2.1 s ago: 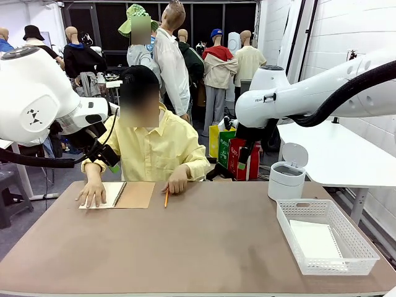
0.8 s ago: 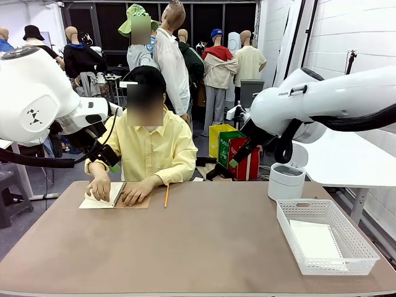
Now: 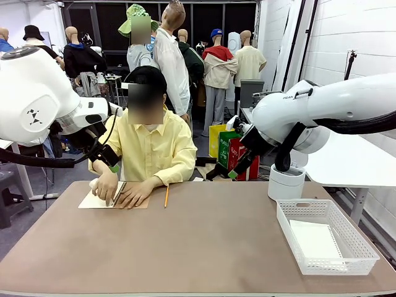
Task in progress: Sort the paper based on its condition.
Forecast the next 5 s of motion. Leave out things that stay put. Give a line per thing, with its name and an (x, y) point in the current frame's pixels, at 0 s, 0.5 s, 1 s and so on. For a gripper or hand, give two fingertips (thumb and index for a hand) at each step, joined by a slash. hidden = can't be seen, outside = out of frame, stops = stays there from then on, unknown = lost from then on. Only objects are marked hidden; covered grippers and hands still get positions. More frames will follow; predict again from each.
white sheet of notebook paper: (105, 191) (109, 187) (123, 173) (119, 175) (124, 172) (132, 166) (134, 174) (138, 172) (146, 157) (143, 161) (138, 162)
hand on the left: (113, 199)/(108, 205) (122, 192)/(116, 197) (144, 169)/(142, 175) (135, 171)/(132, 176) (129, 171)/(126, 177) (139, 159)/(137, 163) (133, 176)/(132, 180) (134, 176)/(134, 179) (140, 160)/(143, 161) (139, 161)/(144, 170) (138, 157)/(146, 171)
hand on the right: (122, 193)/(118, 204) (123, 196)/(116, 206) (123, 196)/(116, 206) (123, 196)/(116, 206) (123, 196)/(116, 206) (123, 196)/(116, 206) (142, 177)/(136, 185) (169, 160)/(163, 166) (166, 158)/(159, 165) (149, 152)/(141, 160) (140, 151)/(132, 158)
robot's right gripper: (239, 164)/(231, 176) (235, 159)/(227, 172) stops

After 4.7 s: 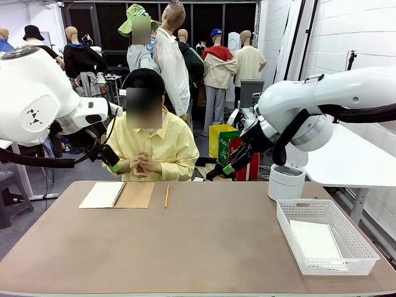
white sheet of notebook paper: (140, 163) (136, 161) (132, 161) (129, 160) (131, 160) (134, 160) (133, 160) (125, 161) (126, 160) (132, 160) (149, 166)
hand on the left: (140, 160)/(146, 175) (137, 154)/(147, 169) (132, 154)/(137, 166) (125, 145)/(131, 153) (127, 151)/(137, 161) (129, 155)/(142, 167) (129, 153)/(139, 162) (126, 153)/(131, 159) (126, 149)/(133, 153) (126, 147)/(135, 151) (124, 157)/(126, 164)
hand on the right: (142, 153)/(134, 161) (139, 149)/(131, 156) (134, 154)/(126, 158) (132, 157)/(126, 161) (131, 149)/(124, 156) (130, 145)/(124, 153) (135, 152)/(128, 156) (141, 149)/(137, 155) (138, 147)/(130, 155) (137, 148)/(124, 155) (147, 156)/(142, 162)

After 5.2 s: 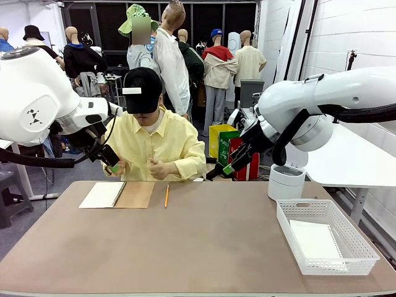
white sheet of notebook paper: (155, 168) (158, 179) (179, 201) (181, 207) (183, 214) (185, 220) stops
hand on the left: (123, 161)/(122, 169) (118, 173)/(116, 178) (116, 173)/(113, 177) (126, 172)/(125, 176) (136, 171)/(137, 175) (145, 170)/(149, 174) outside outside outside outside outside
hand on the right: (152, 160)/(149, 165) (157, 178)/(150, 186) (174, 196)/(175, 204) outside outside outside outside outside outside outside outside
robot's right gripper: (232, 159)/(226, 171) (232, 159)/(226, 171) (232, 159)/(226, 171) (232, 159)/(226, 171) (232, 159)/(226, 171) (229, 161)/(223, 175) (219, 170)/(215, 185) (209, 182)/(204, 197) (208, 181)/(203, 197) (204, 184)/(200, 200) (200, 196)/(196, 212)

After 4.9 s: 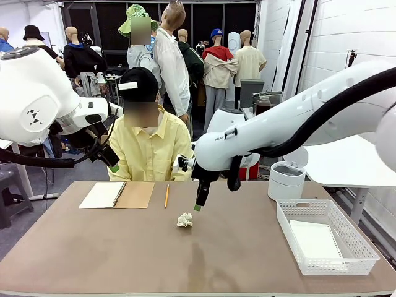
white sheet of notebook paper: (185, 220) (185, 220) (185, 220) (185, 220) (185, 220) (185, 220) (185, 221) (185, 221) (185, 222) (186, 216) (196, 198)
robot's right gripper: (200, 194)/(197, 209) (196, 206)/(193, 222) (193, 208)/(190, 222) (191, 210)/(190, 225) (190, 210)/(189, 225) (188, 211)/(188, 226) (188, 215)/(187, 229) (187, 217)/(186, 230) (188, 221)/(187, 229) (187, 221)/(187, 224) (199, 200)/(198, 202)

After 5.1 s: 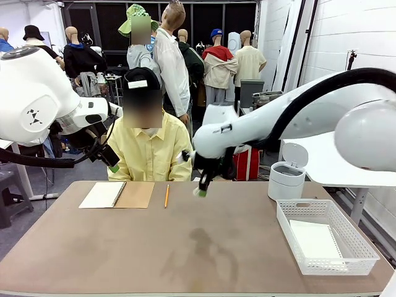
white sheet of notebook paper: (200, 192) (236, 163) (244, 161) (246, 160) (271, 150) (282, 154) (286, 160) (289, 164) (290, 165) hidden hidden
robot's right gripper: (206, 191)/(205, 194) (242, 163)/(240, 166) (248, 162)/(246, 164) (251, 160)/(249, 163) (277, 150)/(274, 153) (287, 154)/(284, 157) (291, 161)/(288, 164) (293, 164)/(290, 167) (296, 164)/(290, 169) (297, 158)/(284, 170) (296, 156)/(282, 170)

